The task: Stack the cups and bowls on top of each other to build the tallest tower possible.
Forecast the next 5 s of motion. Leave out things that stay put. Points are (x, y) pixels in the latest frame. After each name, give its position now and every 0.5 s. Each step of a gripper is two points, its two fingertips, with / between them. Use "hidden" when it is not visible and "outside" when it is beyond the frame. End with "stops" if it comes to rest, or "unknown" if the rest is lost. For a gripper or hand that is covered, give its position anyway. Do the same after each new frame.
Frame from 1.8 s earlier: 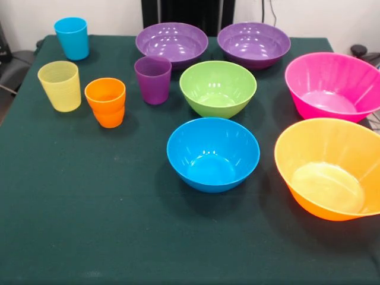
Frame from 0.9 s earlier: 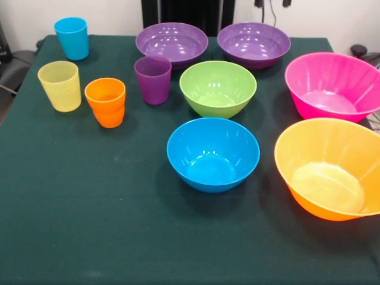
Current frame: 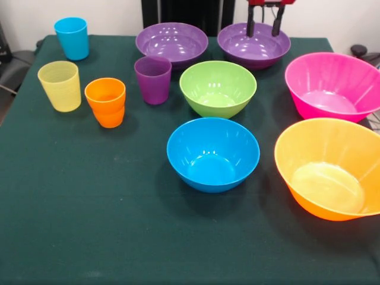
gripper: (274, 36)/(255, 36) (270, 38)/(252, 38) (261, 43)/(243, 43) (258, 49)/(241, 50) (256, 54)/(240, 55) (256, 59)/(240, 60) (253, 63)/(236, 64) (254, 63)/(238, 64) (259, 60)/(242, 61) (259, 59)/(241, 60) (250, 60)/(231, 61)

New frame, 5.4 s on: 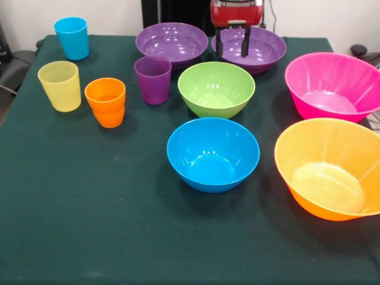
gripper: (243, 57)/(225, 58) (243, 55)/(224, 56) (245, 54)/(227, 56) (246, 54)/(229, 56) (246, 54)/(229, 56) (245, 56)/(228, 58) (241, 55)/(223, 56) (240, 52)/(222, 54) (239, 51)/(222, 53) (228, 54)/(211, 57) (231, 55)/(215, 58)

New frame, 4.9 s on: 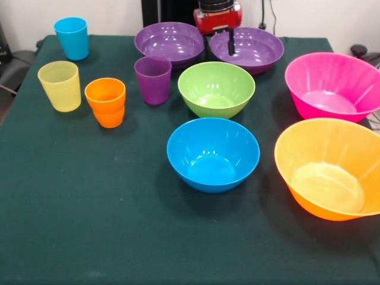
shallow purple bowl: (247, 50) (252, 49) (256, 48) (257, 48) (257, 48) (259, 48) (259, 48) (258, 48) (252, 49) stops
gripper: (232, 55)/(215, 58) (238, 53)/(222, 57) (237, 51)/(221, 55) (236, 51)/(220, 54) (233, 52)/(222, 54) (228, 53)/(228, 53) (228, 52)/(228, 52) (229, 49)/(229, 49) (225, 36)/(225, 36) (223, 34)/(223, 34) (223, 32)/(223, 32)

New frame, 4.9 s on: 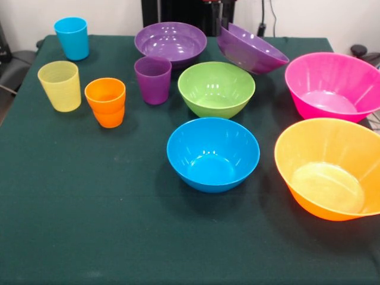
shallow purple bowl: (251, 50) (252, 39) (256, 32) (261, 21) (264, 14) (267, 9) (270, 11) (277, 17) (283, 31) (289, 40) (299, 48)
gripper: (223, 34)/(223, 34) (222, 24)/(222, 24) (223, 17)/(223, 17) (229, 4)/(229, 4) outside outside outside (247, 3)/(247, 3) (254, 19)/(254, 19) (255, 30)/(255, 30) (267, 39)/(267, 39)

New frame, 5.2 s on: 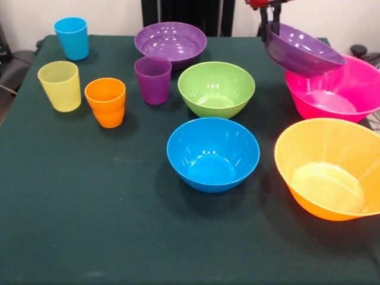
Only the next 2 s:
shallow purple bowl: (303, 51) (310, 53) (313, 50) (308, 46) (258, 43)
gripper: (273, 40)/(273, 40) (279, 41)/(279, 41) (283, 42)/(283, 42) (274, 35)/(274, 35) (220, 28)/(220, 28)

